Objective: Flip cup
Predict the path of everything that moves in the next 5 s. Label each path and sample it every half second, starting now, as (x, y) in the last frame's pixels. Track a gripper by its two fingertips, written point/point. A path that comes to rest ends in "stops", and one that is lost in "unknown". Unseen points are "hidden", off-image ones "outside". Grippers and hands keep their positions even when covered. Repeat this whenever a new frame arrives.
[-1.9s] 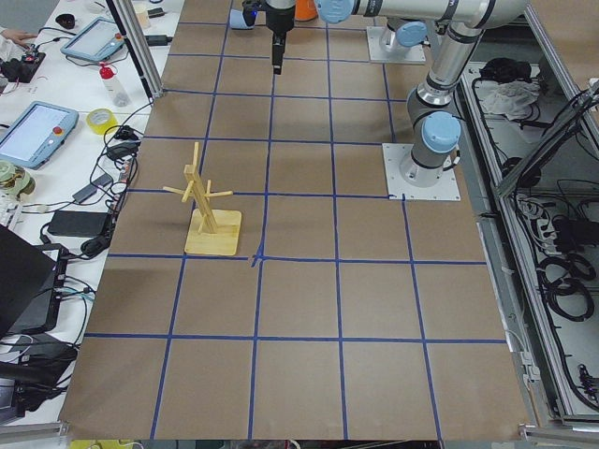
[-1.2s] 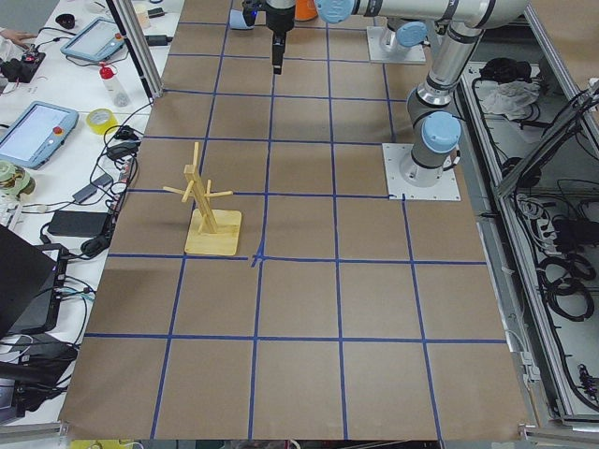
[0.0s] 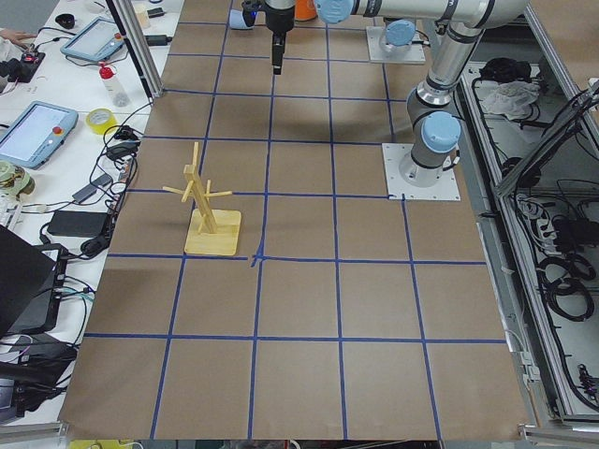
light blue cup: (241, 20) (241, 20) (241, 19) (241, 19) (241, 19) (239, 30) (239, 47) (241, 70) (246, 85) (254, 92) (262, 99)
robot's right gripper: outside (240, 9)/outside (239, 20)/(242, 10) (239, 27)/(241, 17) (238, 26)/(240, 17) (235, 31)/(233, 22) (239, 61)/(236, 50) (247, 83)/(238, 72) (258, 91)/(241, 83) (263, 93)/(244, 92) (272, 100)/(254, 102)

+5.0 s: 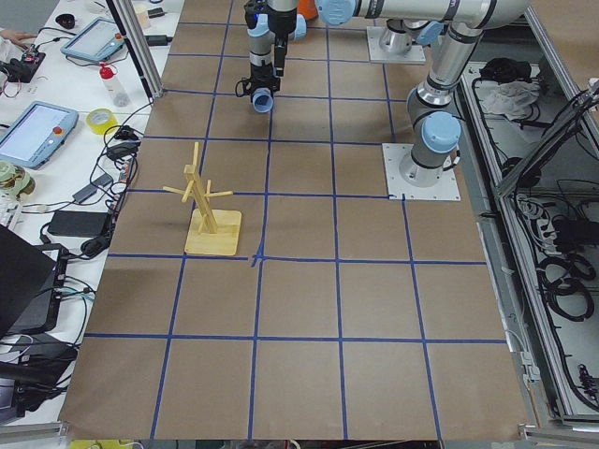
robot's left gripper: (280, 77)/(282, 58) (280, 77)/(282, 58) (280, 77)/(282, 58) (281, 74)/(284, 54) (280, 81)/(280, 57) (270, 86)/(269, 59) (271, 98)/(268, 73) (268, 105)/(264, 82) (265, 108)/(260, 85) (265, 105)/(259, 84) (261, 92)/(259, 84)
robot's right gripper: (272, 100)/(254, 101) (274, 100)/(255, 102) (275, 88)/(253, 90) (284, 41)/(261, 41) (299, 2)/outside outside outside stops

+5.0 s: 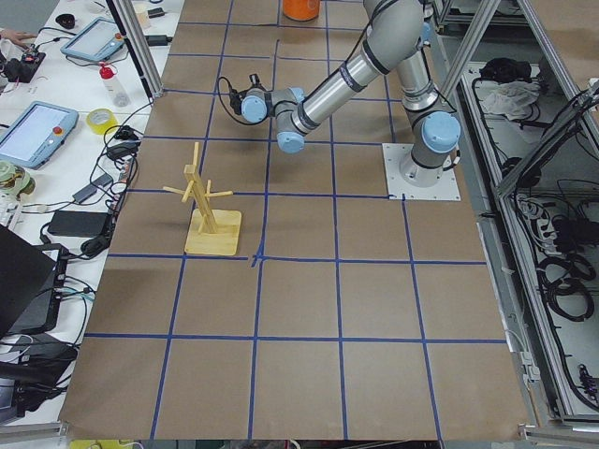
light blue cup: hidden hidden (249, 88) (238, 108) (225, 131) (223, 148) (222, 156) stops
robot's left gripper: (261, 92)/(259, 84) (258, 86)/(258, 85) (247, 79)/(247, 79) (236, 92)/(236, 91) (227, 121)/(227, 121) (224, 142)/(224, 142) (227, 145)/(227, 144) (227, 141)/(230, 133) (230, 132)/(236, 115) (254, 97)/(259, 80) (282, 66)/(286, 50)

